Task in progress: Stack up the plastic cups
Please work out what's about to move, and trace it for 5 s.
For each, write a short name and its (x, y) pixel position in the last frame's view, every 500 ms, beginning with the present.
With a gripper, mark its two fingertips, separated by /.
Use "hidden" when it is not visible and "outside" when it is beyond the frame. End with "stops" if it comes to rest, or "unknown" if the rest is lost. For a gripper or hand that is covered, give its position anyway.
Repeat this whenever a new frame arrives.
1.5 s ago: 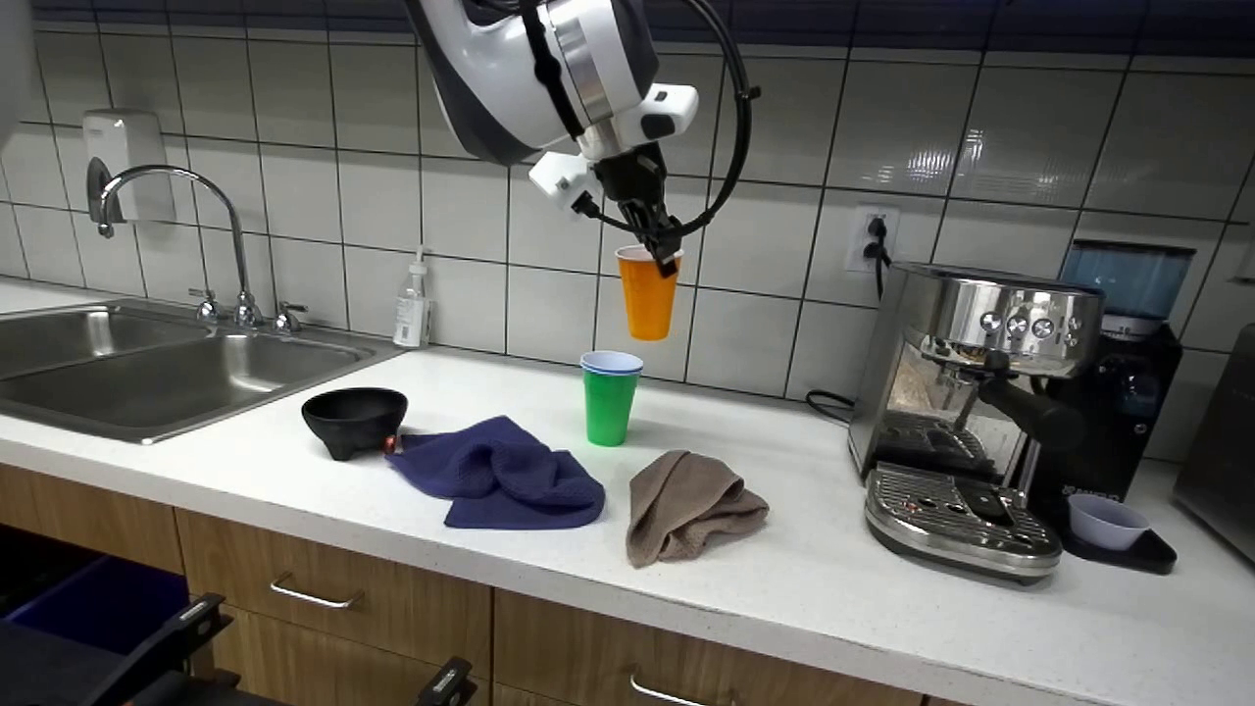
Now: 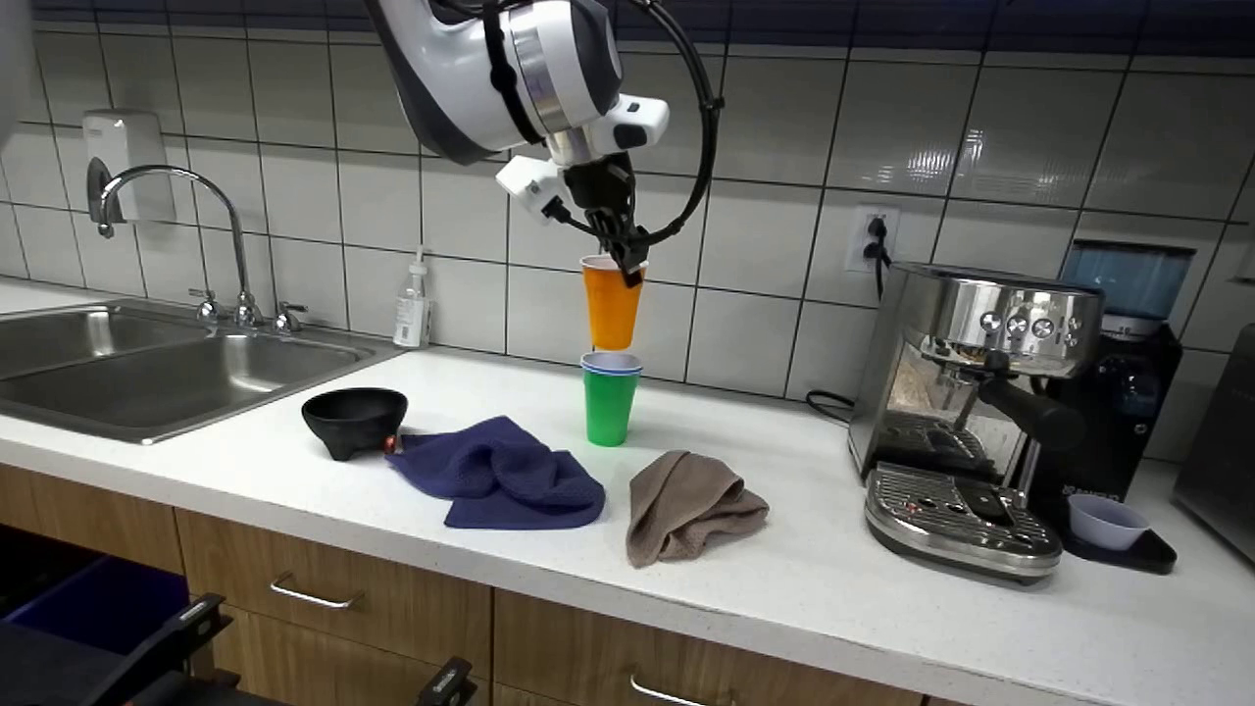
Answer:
orange plastic cup: (612, 302) (610, 312) (612, 319) (613, 324) (610, 389) stops
gripper: (634, 284)/(632, 283) (632, 295)/(630, 294) (633, 300)/(631, 299) (634, 304)/(633, 303) (641, 310)/(629, 302) (651, 309)/(619, 289) (652, 305)/(617, 284) (647, 289)/(606, 270) (632, 275)/(584, 257) (624, 260)/(569, 244) (620, 243)/(560, 228)

